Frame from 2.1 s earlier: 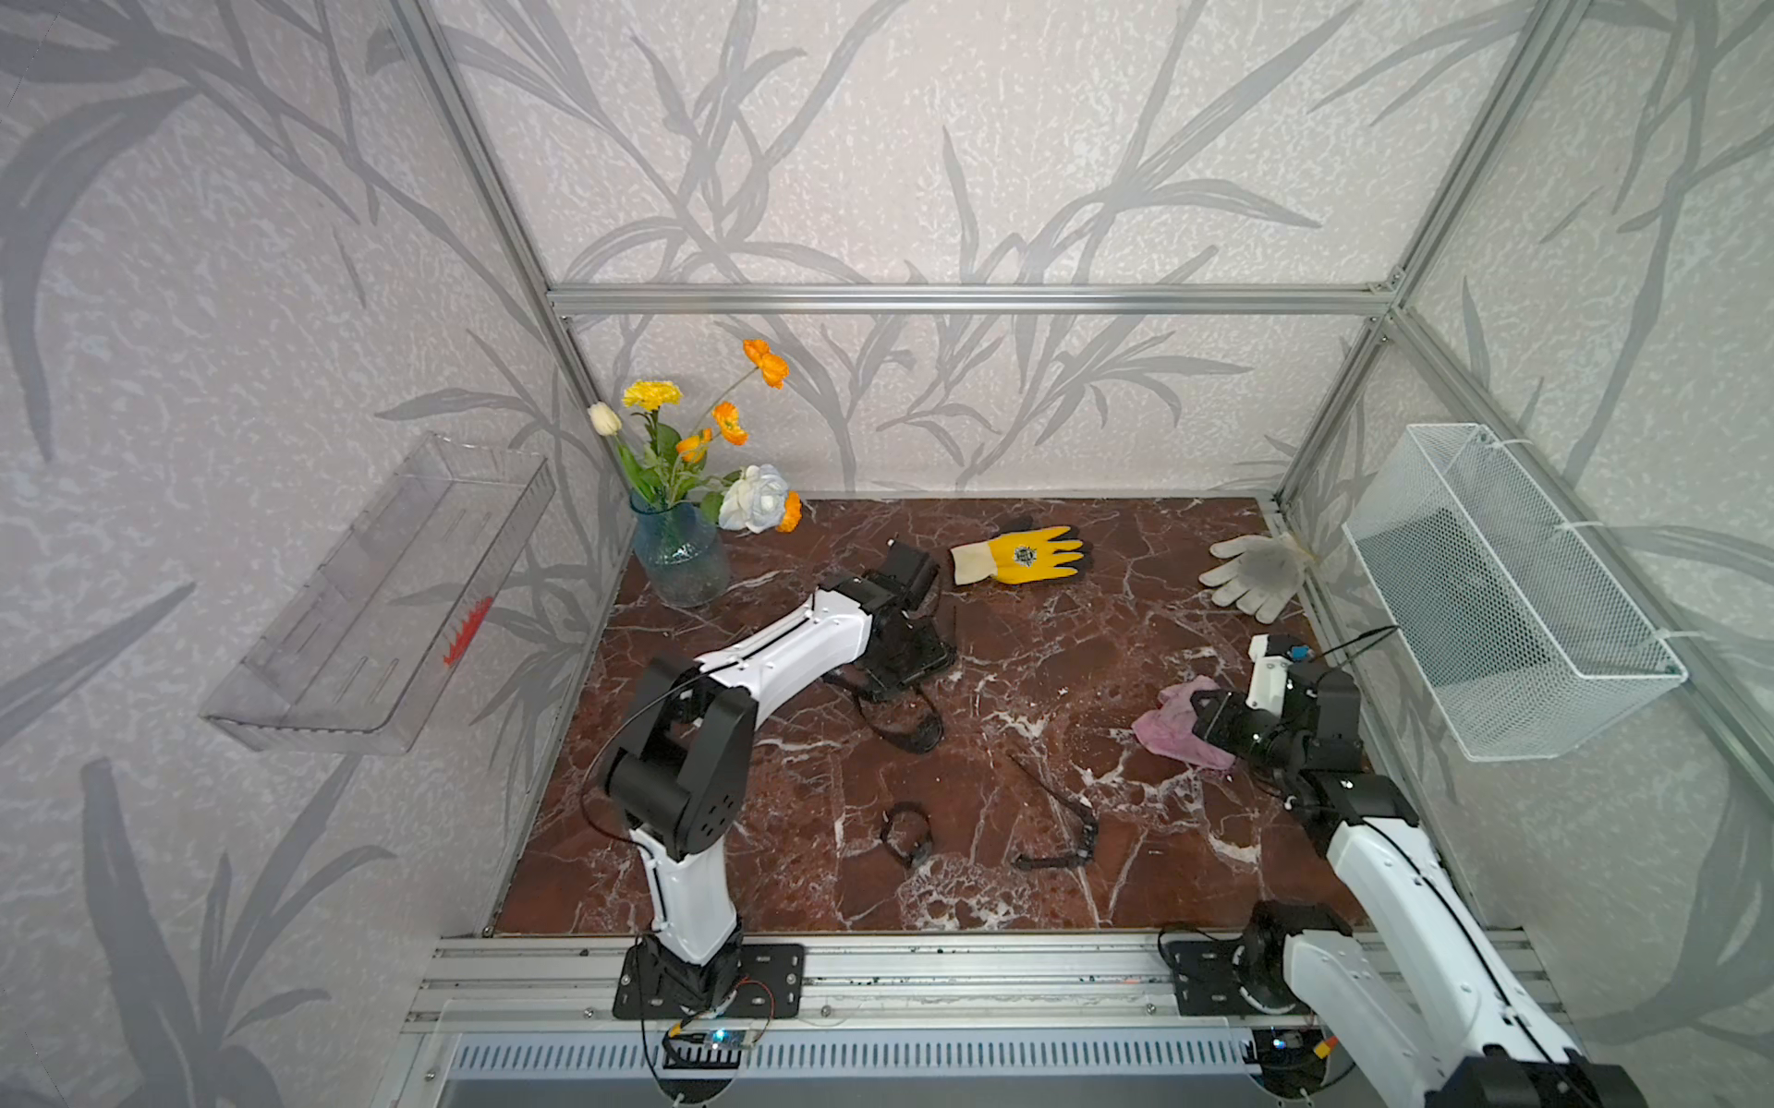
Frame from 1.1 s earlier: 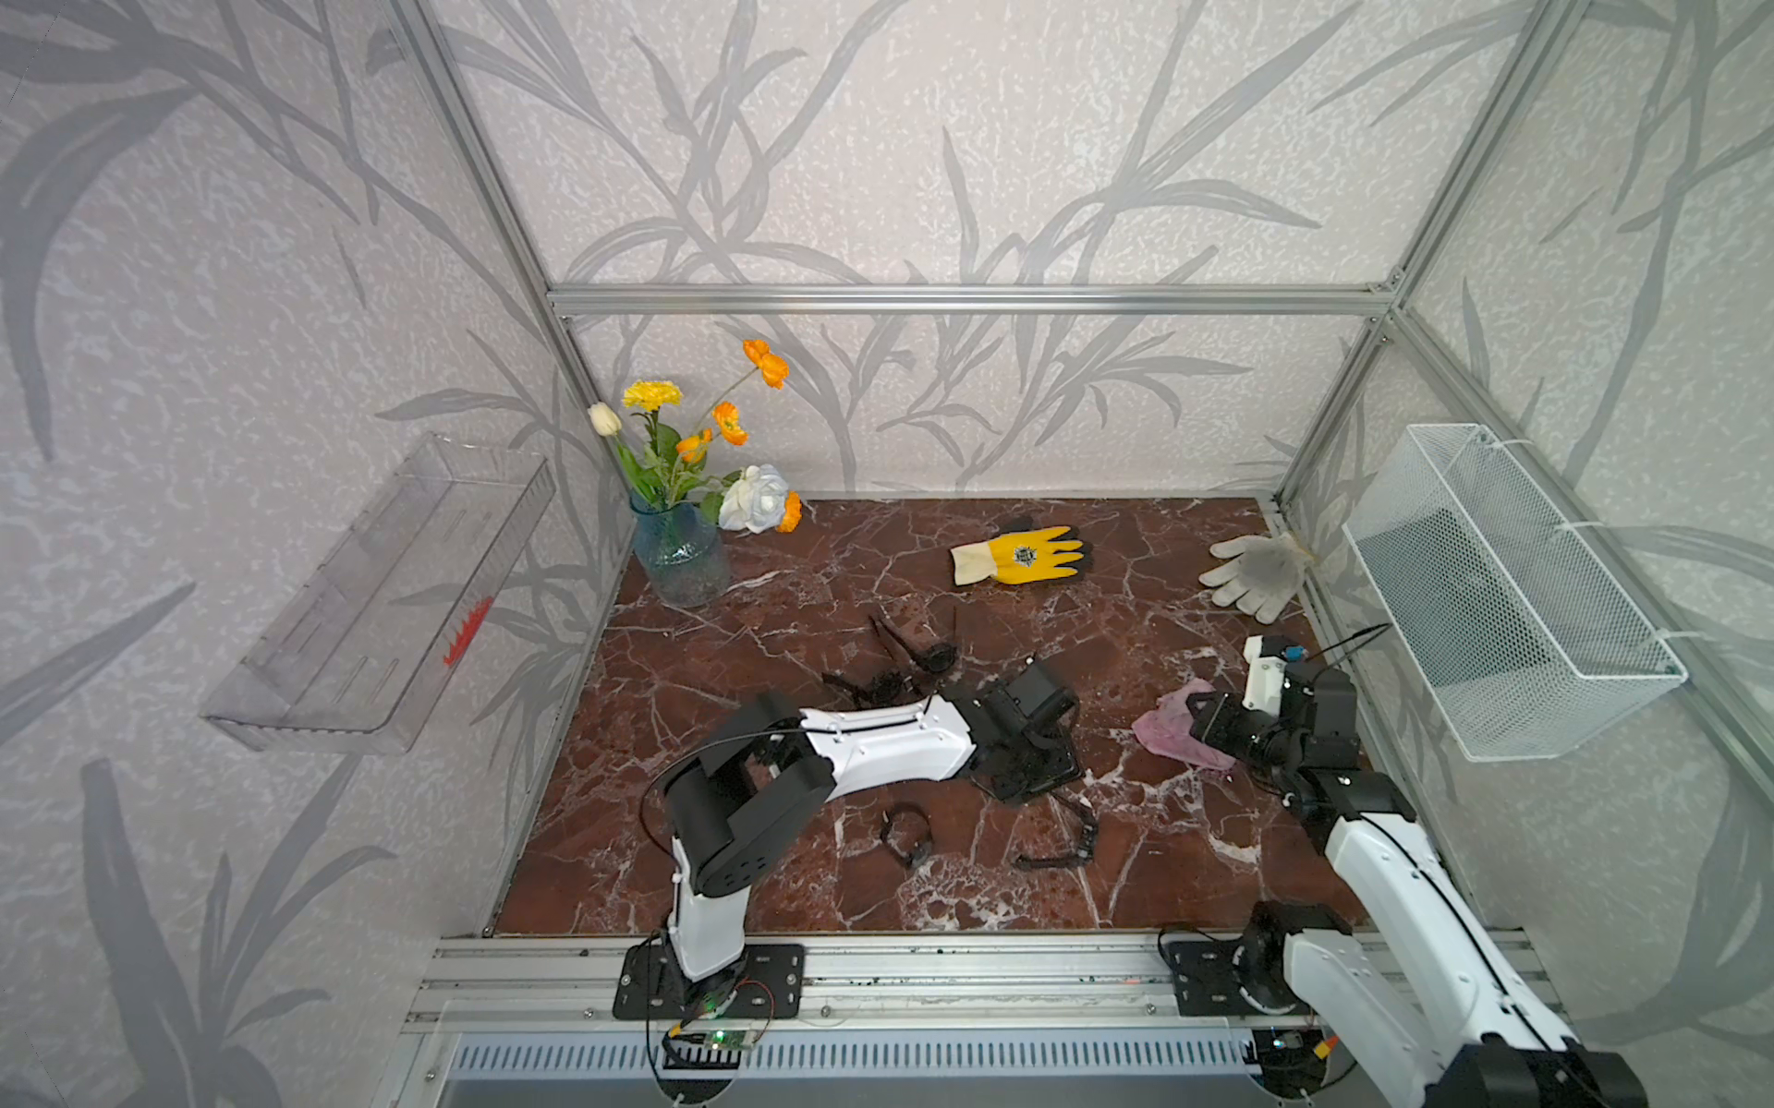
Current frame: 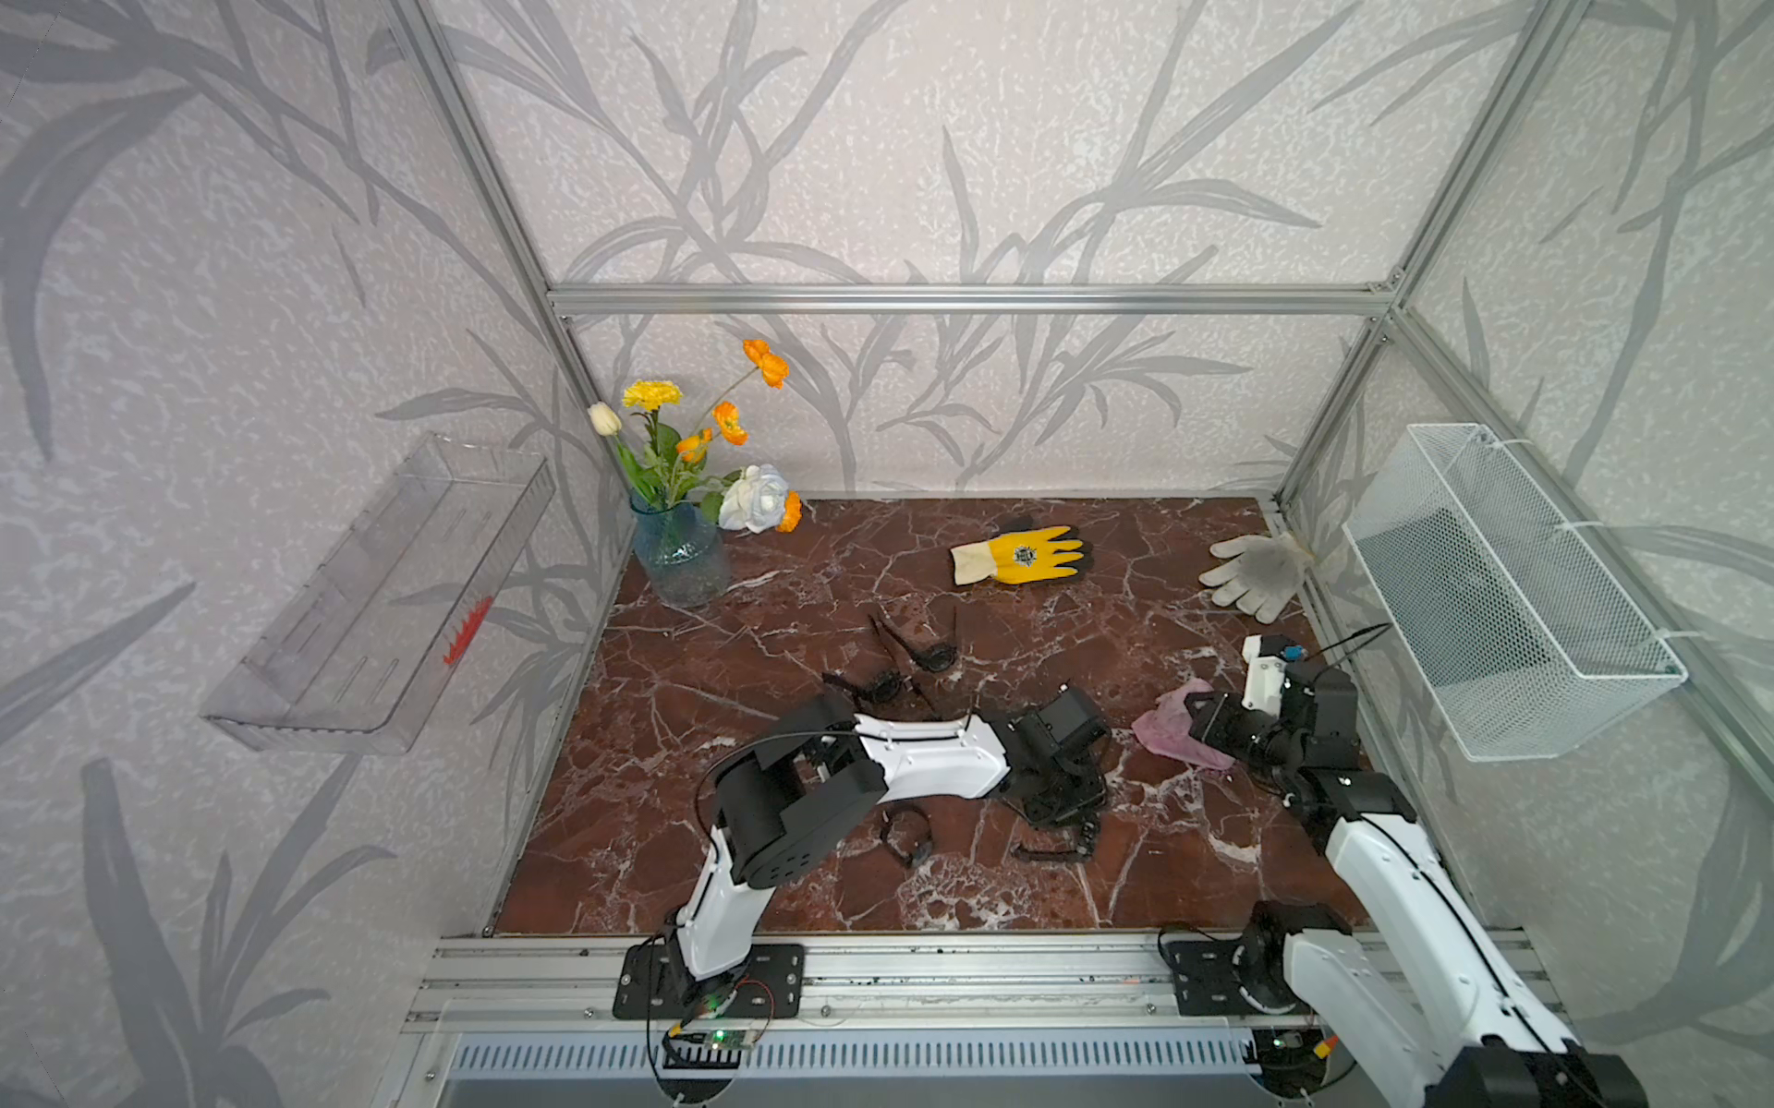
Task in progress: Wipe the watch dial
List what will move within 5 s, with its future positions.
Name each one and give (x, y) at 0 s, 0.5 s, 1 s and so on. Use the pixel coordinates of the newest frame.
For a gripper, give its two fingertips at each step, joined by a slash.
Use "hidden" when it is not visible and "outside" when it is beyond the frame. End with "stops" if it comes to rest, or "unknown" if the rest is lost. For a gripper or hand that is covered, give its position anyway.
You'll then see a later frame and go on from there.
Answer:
black watch with open strap: (1064, 825) (1065, 825) (1068, 817) (1070, 774) (1059, 724) (1047, 674) (1042, 655) stops
pink cloth: (1181, 726) (1181, 726) (1180, 726) (1175, 729) (1158, 746) (1141, 763) (1120, 764) (1097, 754) (1074, 744) stops
robot's left gripper: (1082, 818)/(1106, 805) (1085, 809)/(1096, 804) (1090, 808)/(1094, 806) (1095, 738)/(1098, 736) (1057, 666)/(1059, 665) (1053, 637)/(1054, 635) (1060, 650)/(1061, 647) stops
robot's right gripper: (1187, 699)/(1190, 700) (1187, 699)/(1190, 700) (1186, 700)/(1189, 701) (1185, 706)/(1187, 707) (1149, 728)/(1151, 728) (1154, 743)/(1156, 742) (1140, 736)/(1142, 735) (1082, 705)/(1084, 704) (1069, 697)/(1072, 696) stops

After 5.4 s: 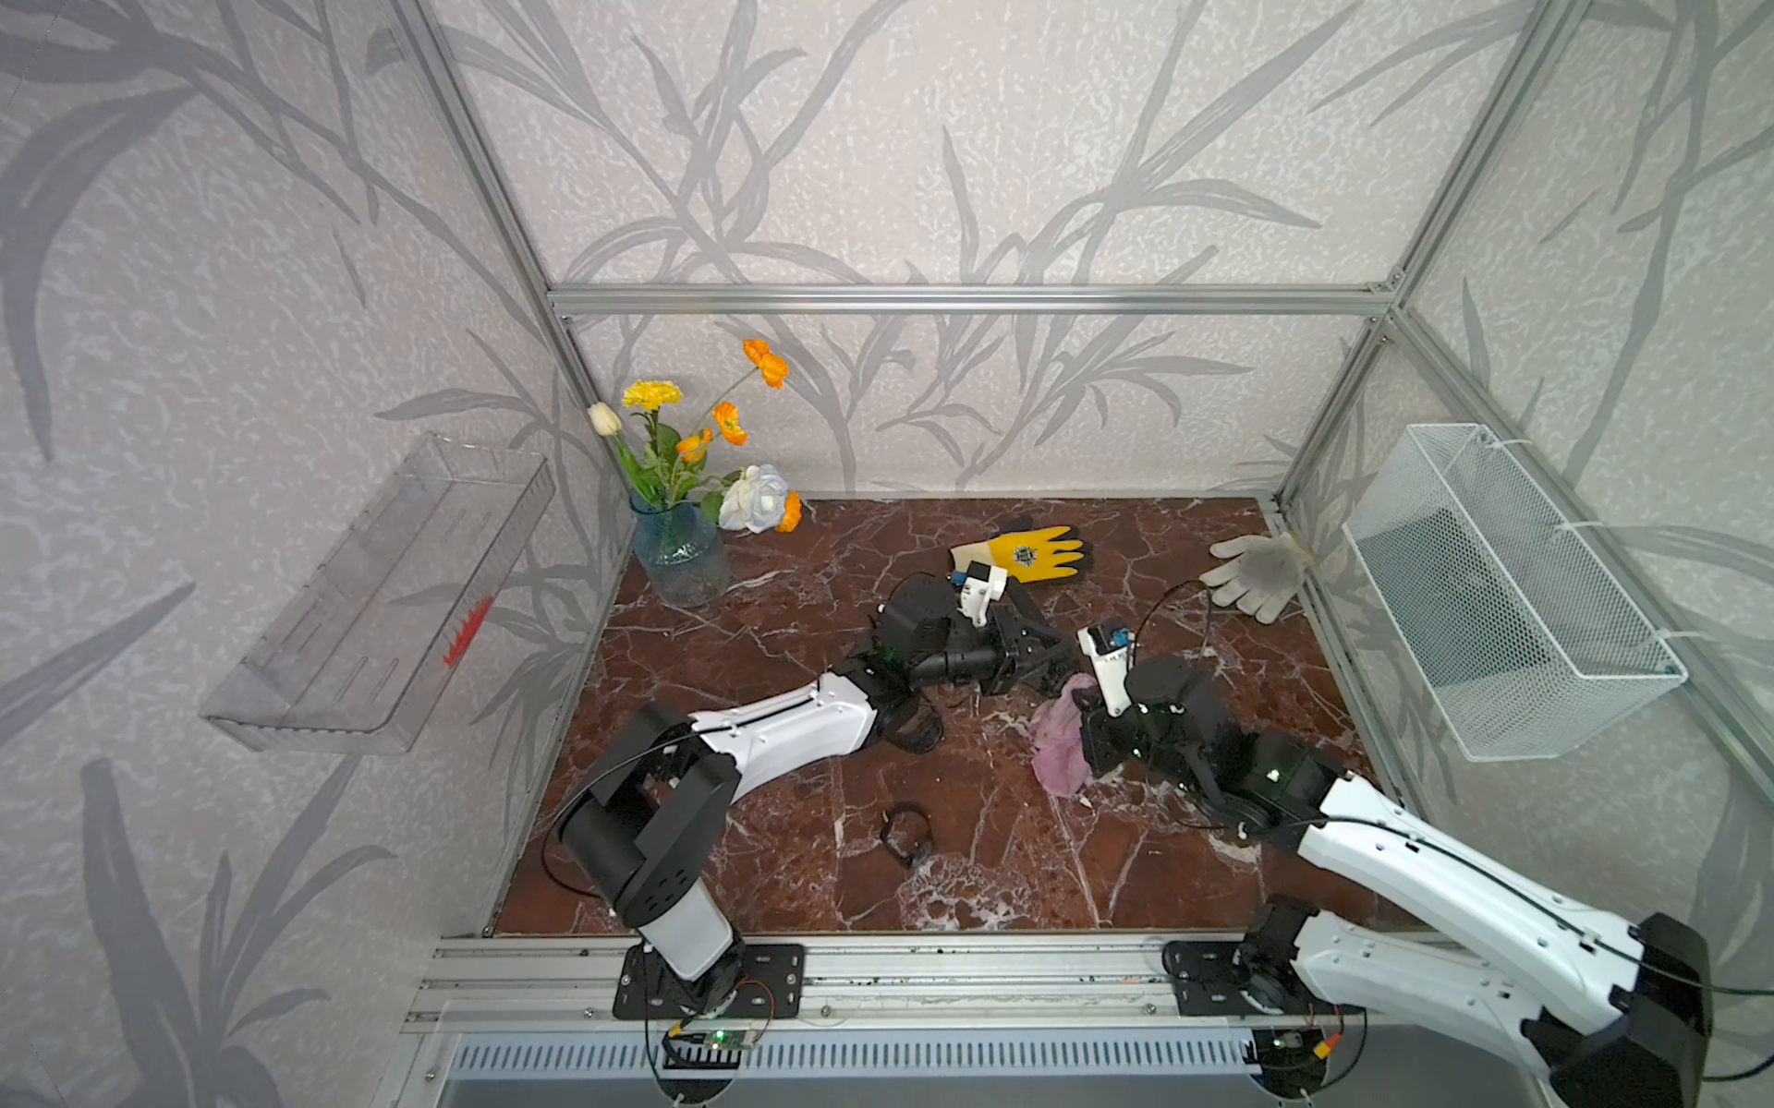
pink cloth: (1062, 740) (1108, 717) (1086, 732) (1085, 738) (1094, 740) (1103, 742) (1081, 746) stops
robot's right gripper: (1077, 693)/(1079, 692) (1133, 683)/(1136, 682) (1072, 695)/(1074, 694) (1050, 711)/(1052, 709) (1079, 709)/(1082, 709) (1118, 699)/(1121, 699) (1063, 699)/(1066, 698) (1041, 716)/(1043, 715) (1039, 719)/(1042, 718) (1098, 709)/(1100, 709) (1081, 709)/(1083, 708)

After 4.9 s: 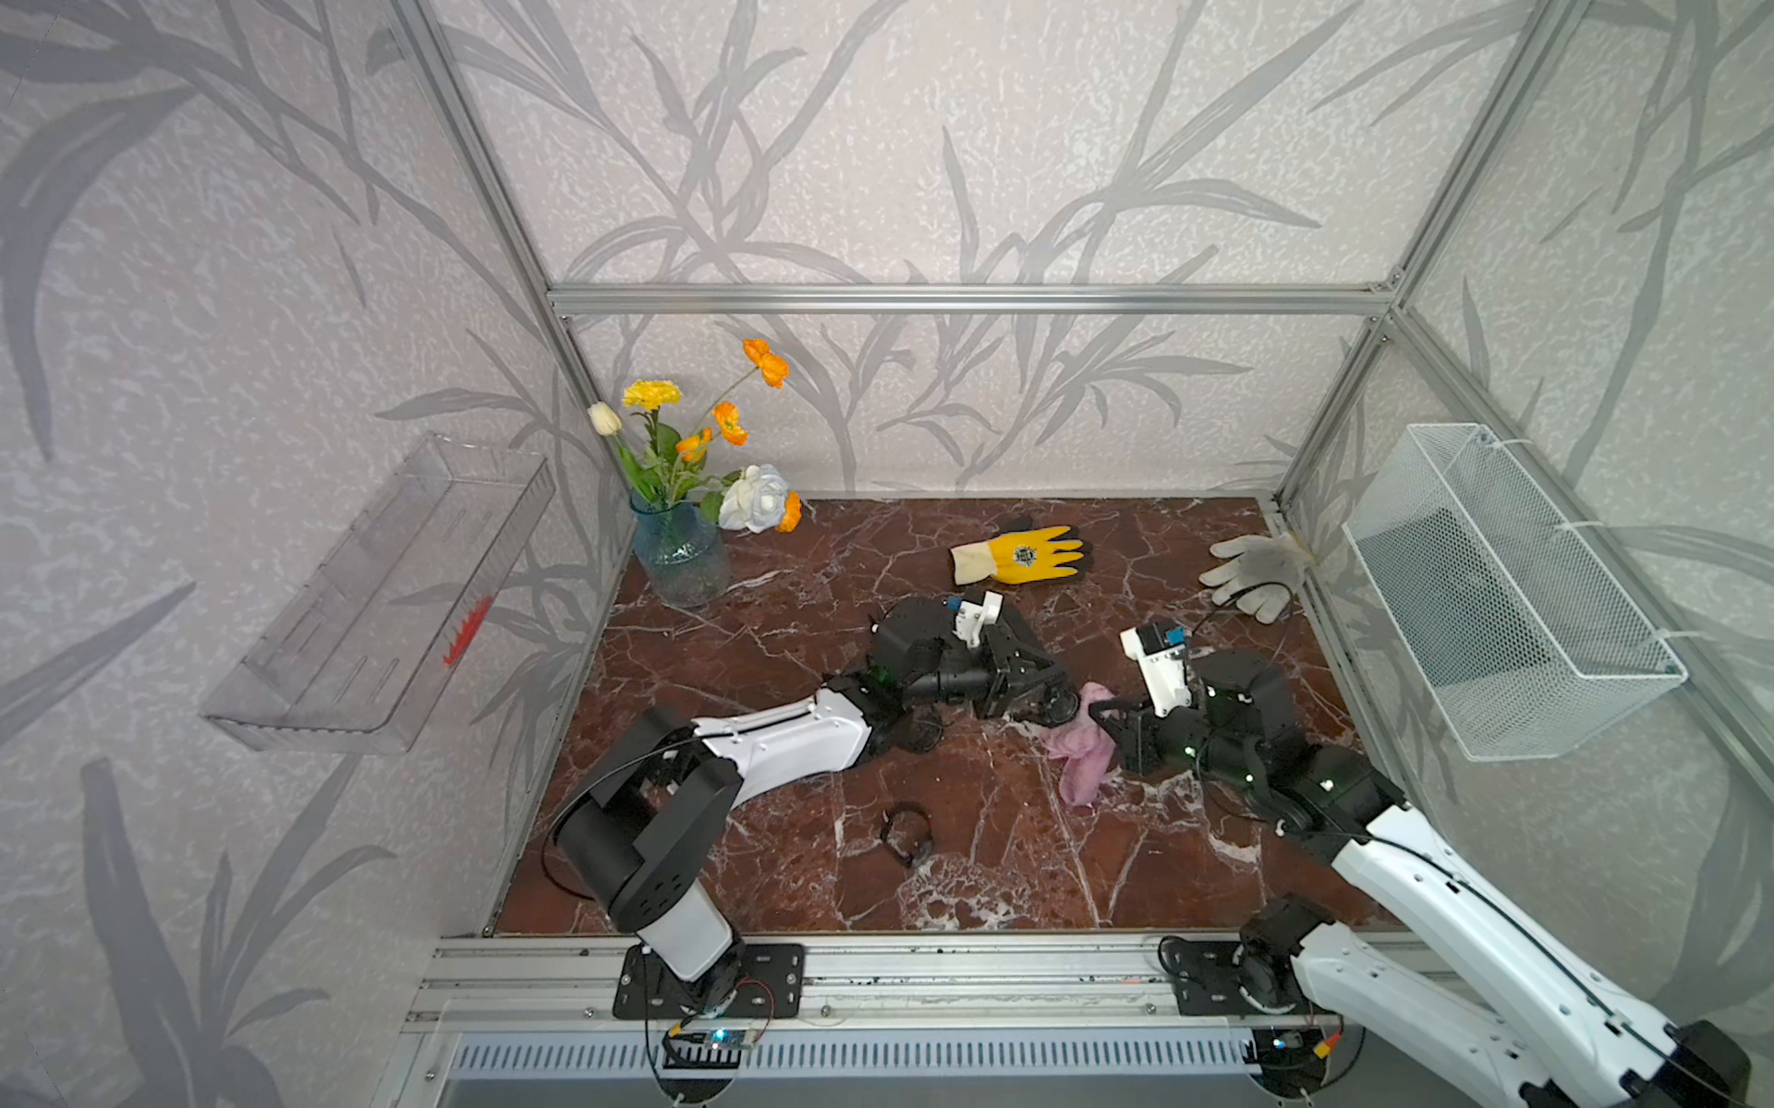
black watch with open strap: (1042, 679) (1028, 668) (1023, 662) (1023, 662) (1034, 670) (1045, 651) (1045, 620) (1039, 626) stops
pink cloth: (1081, 745) (1064, 753) (1056, 756) (1056, 758) (1084, 742) (1139, 731) (1128, 731) (1112, 692) (1091, 681) (1066, 689) (1053, 699)
robot's left gripper: (1063, 669)/(1064, 668) (1059, 664)/(1060, 662) (1055, 662)/(1056, 660) (1055, 663)/(1056, 661) (1051, 660)/(1052, 658) (1060, 631)/(1060, 630) (1059, 601)/(1058, 600) stops
robot's right gripper: (1090, 710)/(1093, 709) (1048, 714)/(1050, 713) (1034, 717)/(1036, 716) (1042, 718)/(1044, 717) (1111, 708)/(1114, 708) (1144, 701)/(1147, 701) (1142, 698)/(1144, 697) (1137, 657)/(1139, 656) (1072, 648)/(1074, 647) (1040, 649)/(1042, 648) (1031, 657)/(1034, 656)

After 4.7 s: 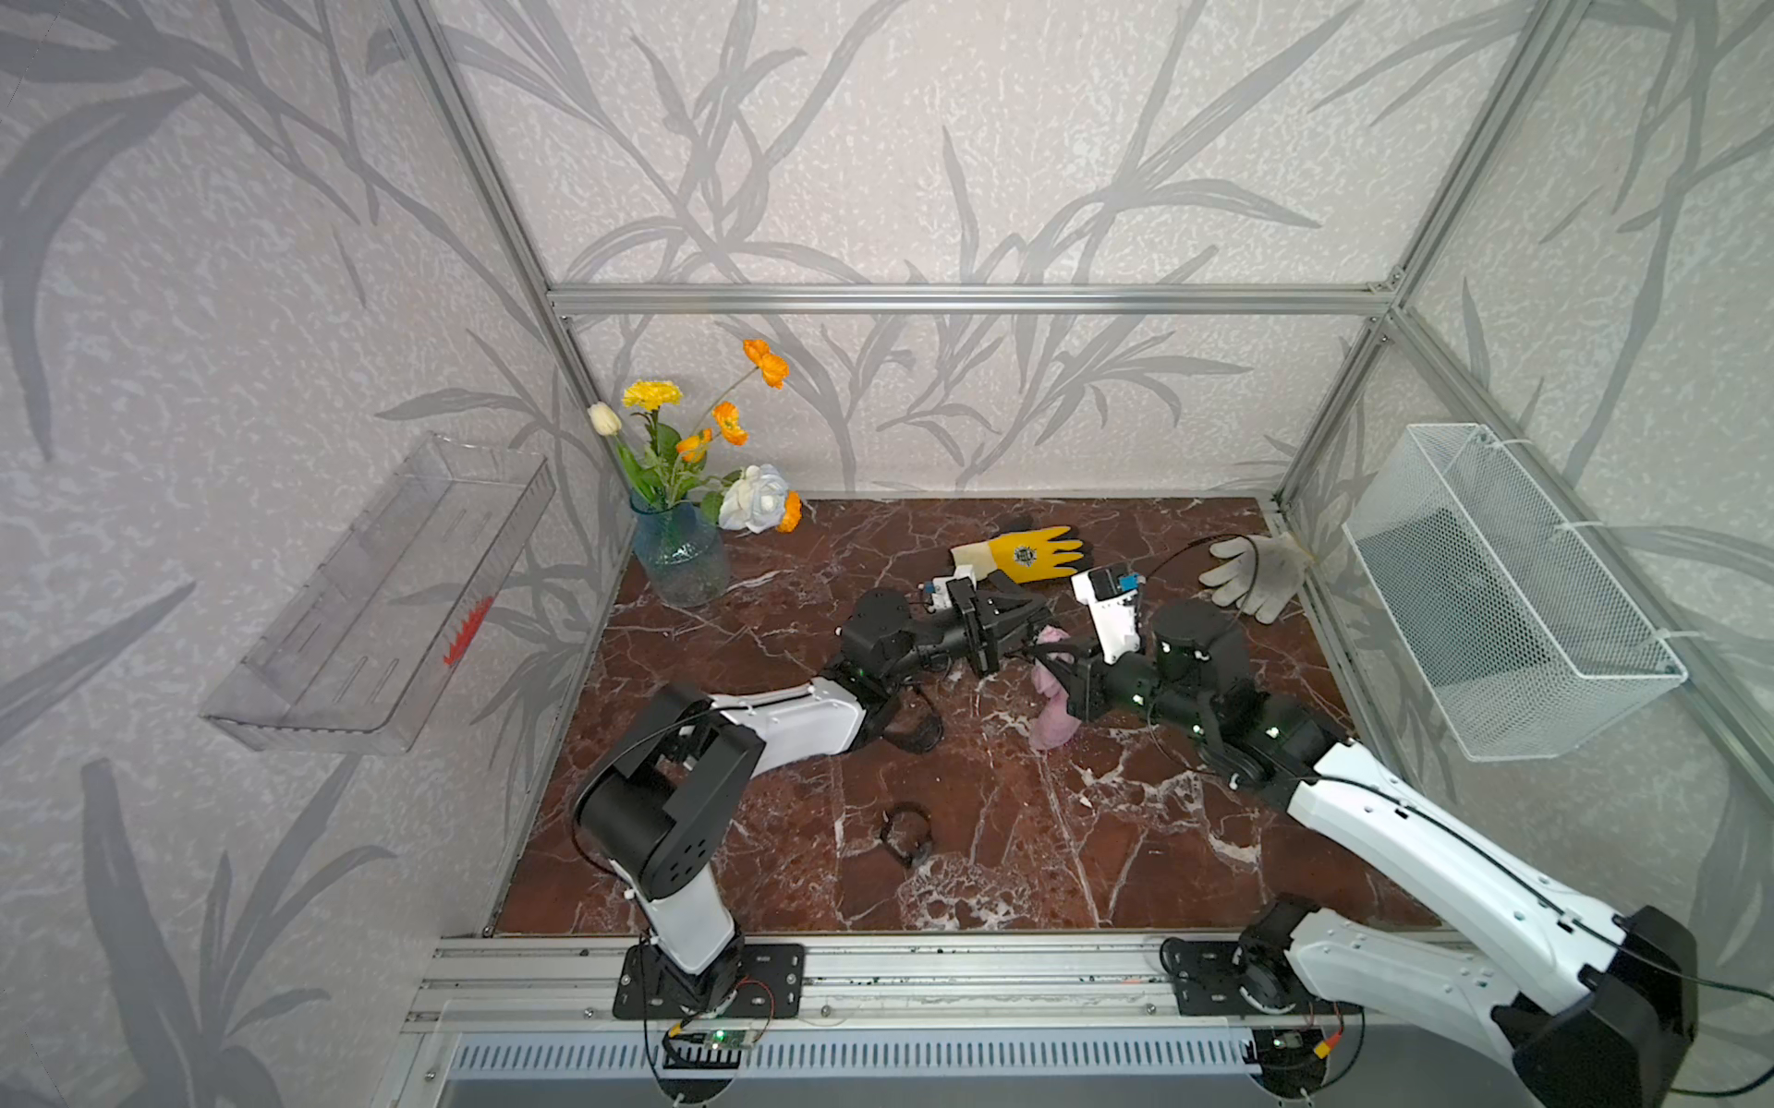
black watch with open strap: (1031, 626) (1028, 628) (1026, 631) (1031, 640) (1033, 653) (1040, 665) (1043, 666) (1038, 671) (1004, 679) (979, 709) (971, 700)
pink cloth: (1056, 692) (1051, 703) (1050, 713) (1062, 720) (1058, 727) (1092, 716) (1167, 707) (1156, 734) stops
robot's left gripper: (1046, 606)/(1046, 604) (1045, 610)/(1045, 608) (1044, 619)/(1044, 617) (1048, 627)/(1048, 625) (1047, 633)/(1047, 631) (1052, 645)/(1052, 643) (1053, 641)/(1053, 639) (1049, 653)/(1049, 651) (1017, 669)/(1018, 668) (1000, 698)/(1001, 697) (999, 682)/(1001, 681)
robot's right gripper: (1035, 652)/(1037, 650) (1030, 666)/(1032, 665) (1033, 668)/(1035, 667) (1047, 665)/(1049, 664) (1033, 687)/(1035, 686) (1130, 662)/(1133, 662) (1173, 710)/(1176, 711) (1170, 722)/(1172, 723) stops

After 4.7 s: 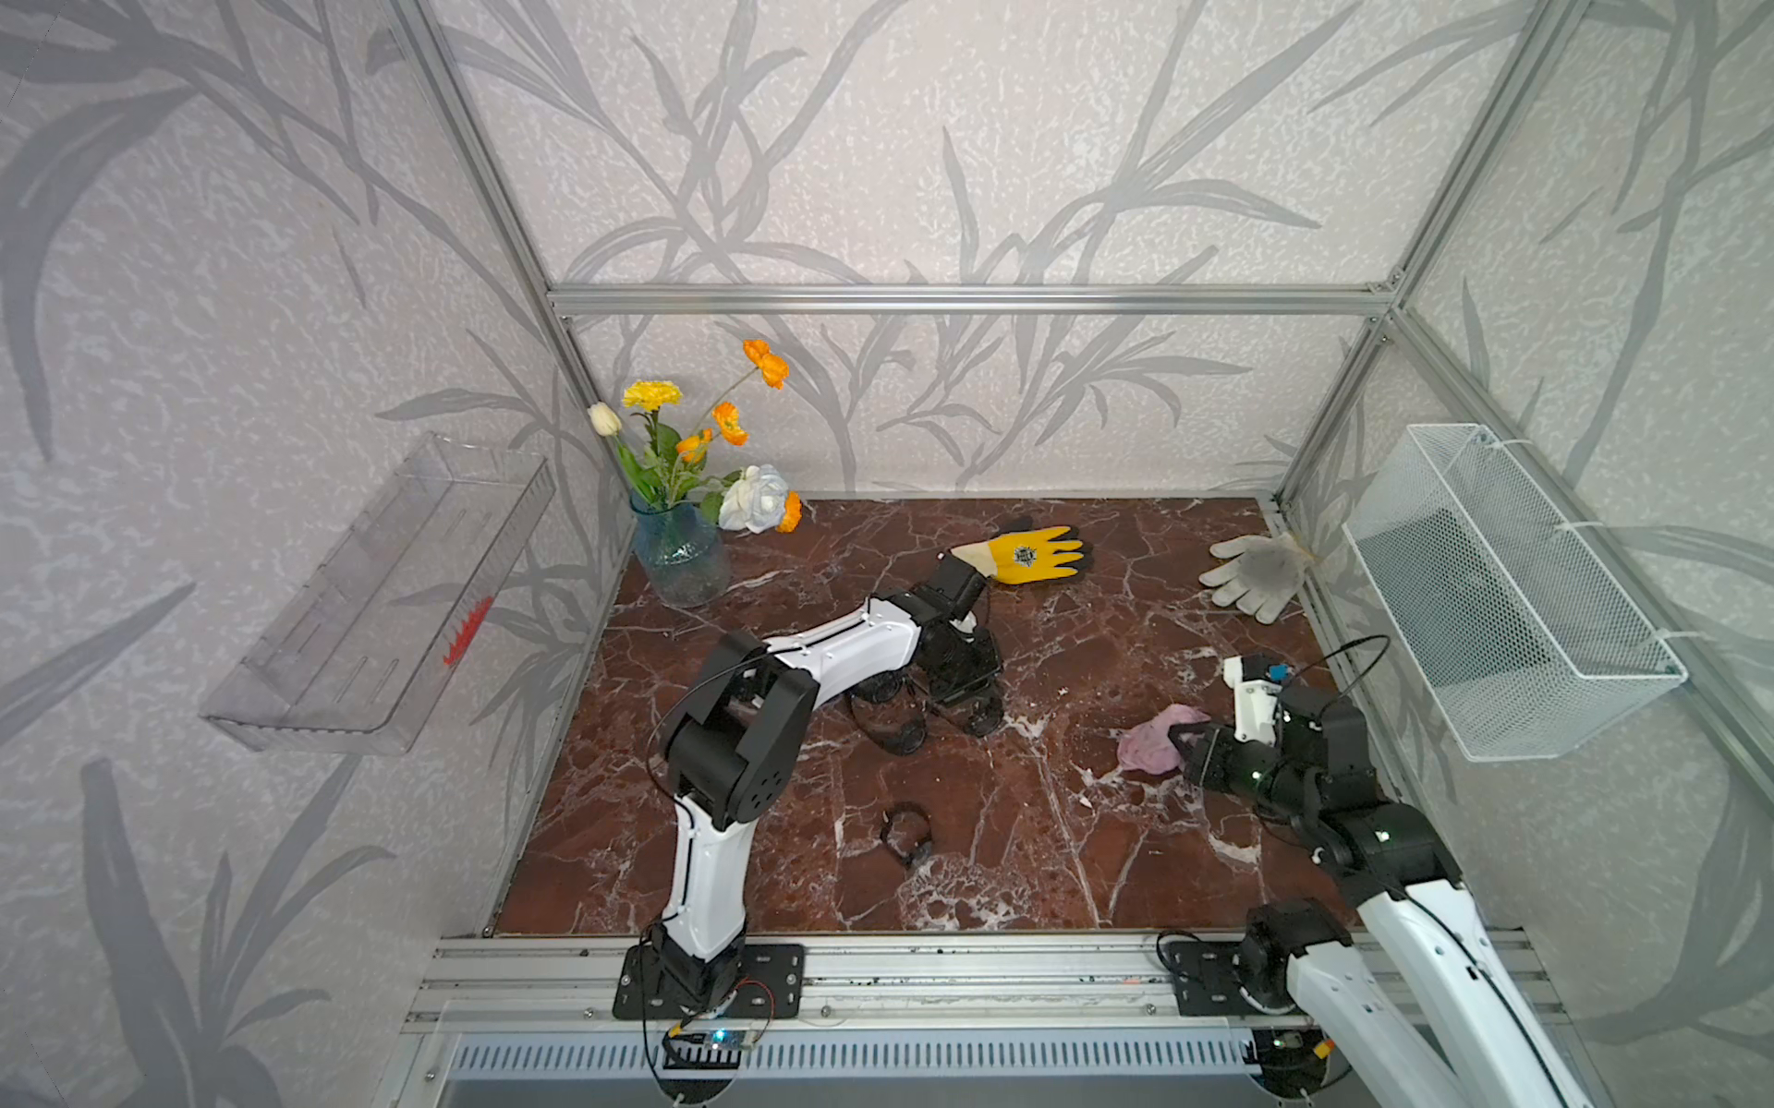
black watch with looped strap: (906, 834) (906, 834) (906, 834) (906, 834) (906, 834) (906, 834) (906, 834) (906, 834) (907, 835) (918, 843) (954, 829)
robot's left gripper: (1000, 695)/(1001, 694) (990, 685)/(992, 684) (967, 684)/(989, 678) (964, 653)/(995, 646) (901, 782)/(938, 772) (908, 825)/(944, 812) (923, 832)/(942, 826) (930, 835)/(941, 832) (935, 838)/(941, 836) (940, 839)/(941, 839) (990, 815)/(991, 815)

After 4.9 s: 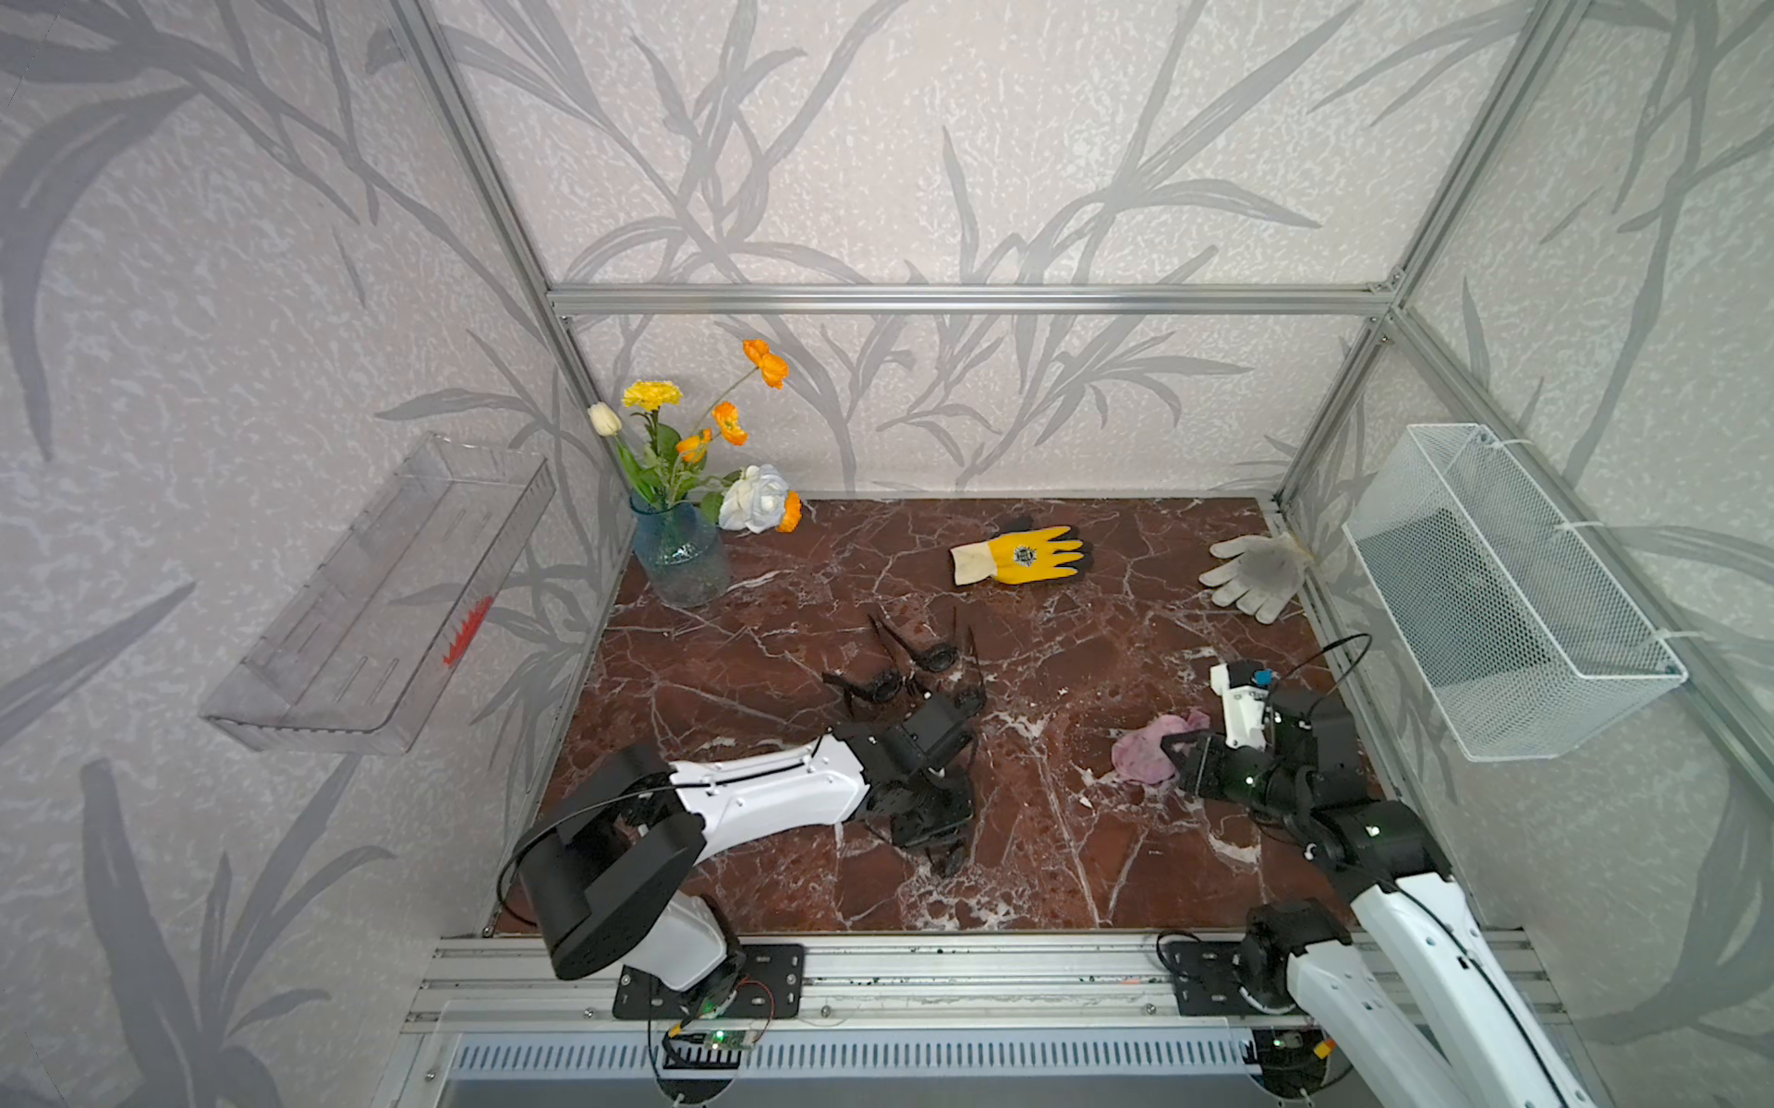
black watch with looped strap: (942, 845) (1002, 766) (1053, 701) (1064, 688) (1072, 684) (1081, 686) (1084, 686) (1078, 680) stops
pink cloth: (1156, 751) (1114, 766) (1079, 774) (1070, 755) (1070, 750) (1092, 746) (1097, 752) (1075, 753) (1100, 729) (1127, 726) (1078, 740)
robot's left gripper: (965, 833)/(966, 833) (1050, 710)/(1051, 709) (1070, 671)/(1070, 670) (1091, 670)/(1091, 669) (1096, 663)/(1096, 662) (1100, 664)/(1101, 663) (1096, 660)/(1096, 659) stops
robot's right gripper: (1163, 742)/(1166, 743) (1142, 735)/(1144, 735) (1098, 736)/(1100, 734) (1074, 716)/(1076, 715) (1064, 714)/(1067, 712) (1106, 699)/(1109, 698) (1133, 706)/(1136, 705) (1084, 711)/(1086, 709) (1110, 681)/(1113, 680) (1151, 684)/(1154, 684) (1090, 694)/(1092, 693)

